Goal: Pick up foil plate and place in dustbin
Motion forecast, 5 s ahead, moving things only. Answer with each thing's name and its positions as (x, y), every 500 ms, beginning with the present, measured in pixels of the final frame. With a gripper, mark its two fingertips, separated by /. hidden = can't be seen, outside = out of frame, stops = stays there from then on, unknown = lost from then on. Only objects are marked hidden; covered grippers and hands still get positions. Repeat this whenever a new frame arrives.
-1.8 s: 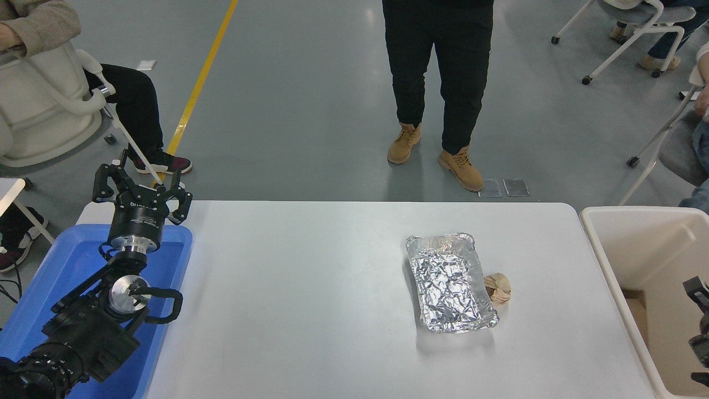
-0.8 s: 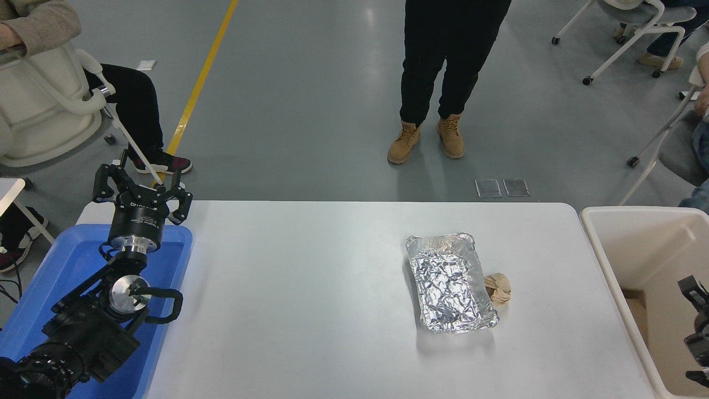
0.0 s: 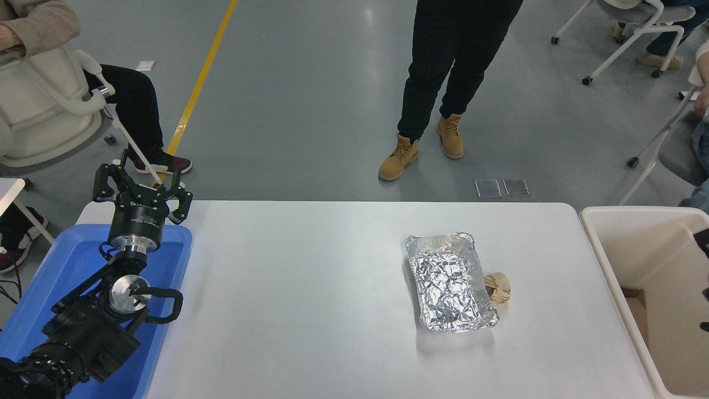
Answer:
robot's right gripper: outside outside (606, 40)/(648, 72) (503, 82)/(555, 108) (484, 132)/(546, 141) (480, 150)/(542, 157) (484, 179)/(531, 186) (465, 220)/(499, 226) (461, 245)/(493, 254) (462, 260)/(490, 269) (466, 273)/(466, 273)

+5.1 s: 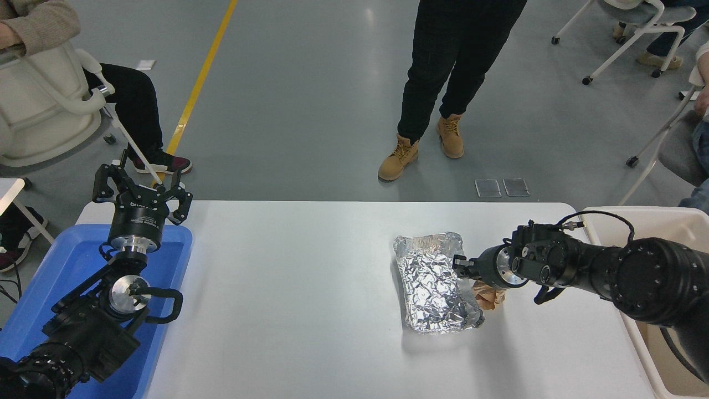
aluminium foil tray: (436, 283) (431, 276) (474, 219) (509, 154) (525, 138) (562, 118) (638, 131) (687, 199) (699, 263) (699, 295) (697, 299)
robot's right gripper: (463, 272)/(463, 272) (458, 259)/(458, 259) (502, 200)/(502, 200) (540, 134)/(540, 134) (550, 116)/(550, 116) (600, 97)/(600, 97) (696, 112)/(696, 112) outside outside outside outside

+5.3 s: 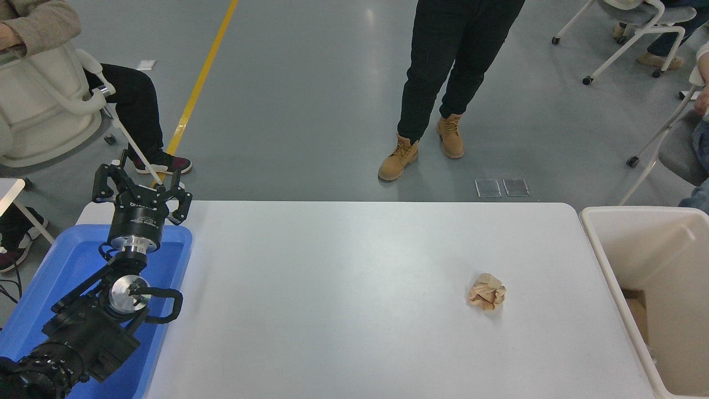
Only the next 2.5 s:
robot's right gripper: outside outside (661, 102)/(704, 129) (577, 100)/(624, 119) (531, 147)/(581, 163) (516, 182)/(571, 197)

